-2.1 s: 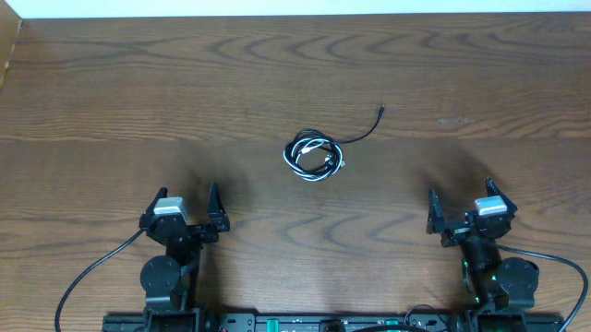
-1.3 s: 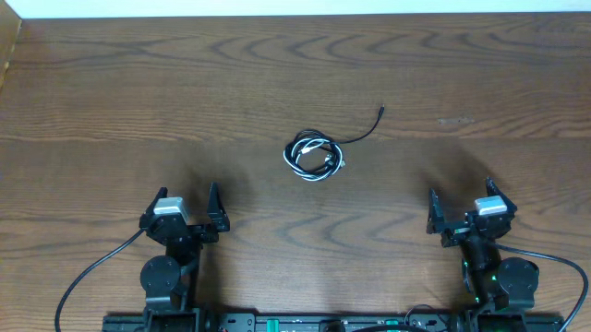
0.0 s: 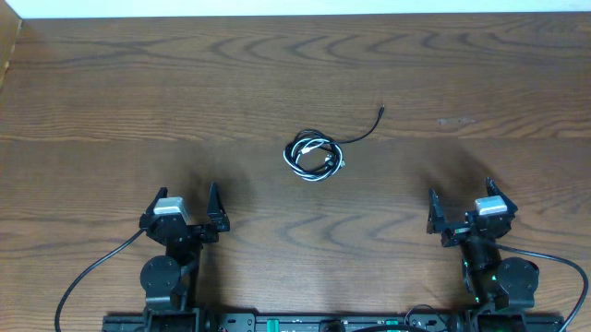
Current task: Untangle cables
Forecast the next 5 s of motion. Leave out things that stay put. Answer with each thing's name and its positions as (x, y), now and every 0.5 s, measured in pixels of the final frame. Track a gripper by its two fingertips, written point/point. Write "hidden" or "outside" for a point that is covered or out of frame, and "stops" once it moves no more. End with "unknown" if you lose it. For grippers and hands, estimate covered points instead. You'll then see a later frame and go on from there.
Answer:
robot's left gripper: (170, 189)/(217, 185) (170, 189)/(217, 185) (170, 188)/(217, 185) (173, 154)/(222, 154) (207, 109)/(256, 115) (253, 119)/(295, 125) (268, 138)/(288, 135) (279, 150)/(293, 147) (286, 148)/(292, 147) (289, 153)/(292, 152) (294, 156)/(295, 156)
robot's right gripper: (430, 189)/(482, 180) (440, 186)/(493, 181) (432, 187)/(484, 178) (436, 170)/(491, 158) (424, 127)/(473, 114) (409, 105)/(452, 92) (405, 109)/(445, 95) (404, 112)/(444, 98) stops

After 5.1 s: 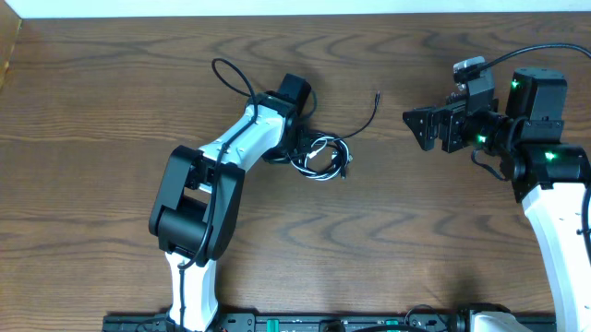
black cable: (327, 147) (305, 120) (307, 127) (315, 135) (331, 145) (310, 172) (302, 176) (299, 177) (299, 177) (299, 177) (303, 166)
white cable: (319, 158) (305, 116) (306, 124) (312, 134) (327, 147) (302, 180) (295, 184) (293, 186) (293, 186) (293, 186) (296, 176)
robot's left gripper: (294, 156)/(296, 156) (307, 98)/(309, 98) (321, 99)/(322, 99) (329, 107)/(330, 107) (346, 118)/(347, 118) (346, 122)/(347, 122) (297, 127)/(300, 127) (270, 151)/(274, 151) (280, 167)/(282, 167) (275, 163)/(284, 164) (280, 177)/(283, 178)
robot's right gripper: (404, 115)/(443, 102) (397, 113)/(436, 97) (374, 106)/(406, 91) (365, 98)/(379, 92) (349, 117)/(361, 99) (347, 122)/(357, 105) (370, 118)/(387, 109) (377, 121)/(397, 114) (372, 126)/(392, 119) stops

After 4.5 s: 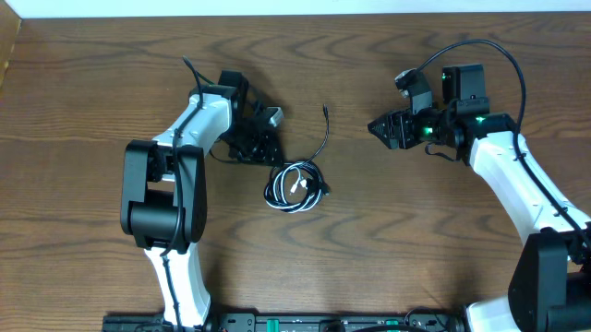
black cable: (299, 177) (304, 165) (308, 154) (293, 123) (298, 120) (307, 119) (314, 116) (320, 111) (291, 125) (288, 134) (303, 151)
white cable: (293, 186) (296, 175) (299, 165) (289, 133) (294, 127) (303, 127) (308, 124) (314, 120) (284, 137) (281, 143) (297, 158)
robot's left gripper: (275, 164)/(284, 165) (281, 177)/(283, 178) (292, 150)/(293, 150) (294, 109)/(295, 109) (298, 99)/(299, 99) (312, 98)/(313, 98) (314, 95)/(315, 95) (311, 94)/(312, 94) (275, 120)/(276, 120) (264, 124)/(266, 124) (299, 137)/(302, 137)
robot's right gripper: (370, 127)/(390, 119) (370, 127)/(391, 119) (347, 125)/(368, 114) (319, 111)/(337, 106) (311, 112)/(328, 111) (305, 114)/(319, 114) (305, 113)/(318, 114) (314, 110)/(314, 110) (364, 84)/(364, 84) (401, 88)/(401, 88) (412, 98)/(415, 99)

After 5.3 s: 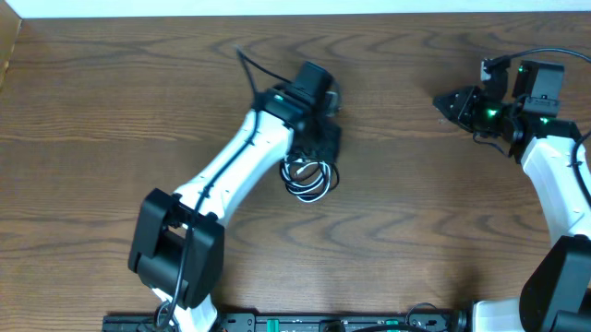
black cable: (312, 169) (312, 168) (312, 168) (312, 168) (311, 160) (310, 127) (304, 116) (295, 120) (295, 121) (296, 124) (305, 133)
white cable: (307, 173) (307, 172) (307, 172) (307, 171) (307, 164) (307, 129) (302, 117) (295, 121) (295, 123) (297, 127) (304, 132)
robot's left gripper: (319, 150)/(341, 153) (287, 142)/(316, 142) (269, 147)/(293, 142) (274, 163)/(296, 160) (286, 164)/(288, 164) (295, 122)/(297, 122) (289, 91)/(291, 91) (279, 101)/(280, 99) (283, 105)/(284, 103) (283, 105)/(284, 103) (272, 117)/(272, 115)
robot's right gripper: (435, 100)/(439, 103) (432, 103)/(441, 108) (424, 105)/(435, 109) (425, 106)/(436, 110) (424, 106)/(437, 111) (399, 106)/(412, 109) (359, 96)/(369, 91) (323, 121)/(331, 110) (306, 134)/(317, 119) (309, 130)/(309, 130) (329, 119)/(329, 119)

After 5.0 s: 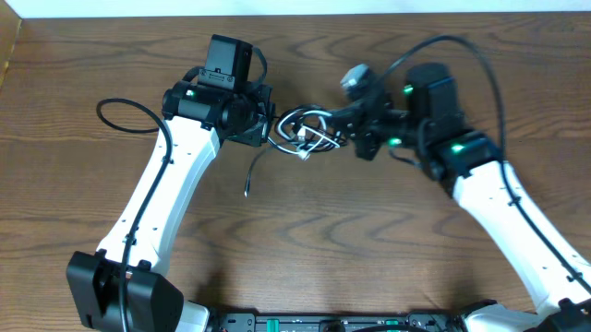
black cable: (305, 133) (332, 125) (342, 136) (338, 137) (333, 144) (336, 144) (339, 142) (346, 135) (358, 148) (376, 162) (392, 150)
white cable: (304, 132) (325, 123) (342, 136) (339, 137) (333, 143) (336, 145) (337, 144) (342, 142) (355, 157) (376, 171) (377, 163)
robot's left gripper: (272, 117)/(272, 115) (269, 117)/(270, 116) (266, 110)/(279, 107) (285, 106)/(302, 107) (304, 105)/(320, 109) (295, 107)/(308, 111) (306, 121)/(318, 127) (313, 117)/(323, 121) (329, 100)/(339, 102) (319, 118)/(329, 117) (313, 120)/(324, 119)
robot's right gripper: (329, 119)/(329, 119) (363, 109)/(363, 109) (361, 120)/(361, 120) (358, 120)/(358, 120) (354, 125)/(354, 125) (357, 124)/(357, 124) (357, 124)/(357, 124) (357, 124)/(357, 124) (357, 124)/(357, 124) (374, 132)/(374, 132) (420, 131)/(436, 135)

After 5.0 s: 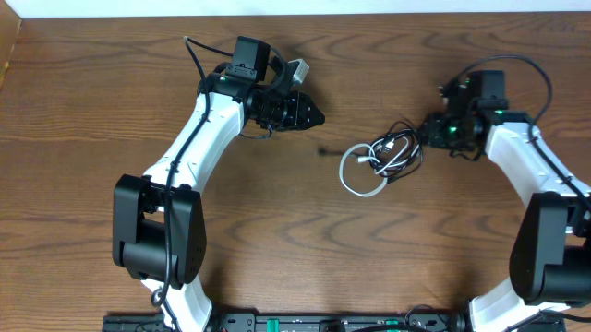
black cable: (392, 150) (391, 151) (390, 152) (390, 150) (397, 133) (373, 138) (369, 140) (377, 126) (383, 120) (387, 118) (388, 119)
white cable: (377, 163) (382, 160) (387, 157) (392, 154) (396, 148) (369, 150) (362, 148) (373, 140) (378, 136) stops
robot's left gripper: (313, 120)/(324, 119) (313, 120)/(324, 119) (313, 120)/(324, 119) (310, 121)/(320, 120) (307, 103)/(320, 104) (312, 103)/(327, 105) (311, 103)/(326, 105) (310, 104)/(325, 105) (323, 110)/(343, 113) (356, 128)/(379, 125) (383, 139)/(386, 139)
robot's right gripper: (420, 131)/(436, 135) (418, 117)/(435, 119) (411, 146)/(424, 143) (416, 139)/(416, 139) (389, 105)/(389, 105) (379, 94)/(379, 94) (402, 113)/(402, 113) (380, 103)/(384, 102) (398, 101)/(415, 103) (462, 107)/(479, 116) (462, 107)/(479, 115)

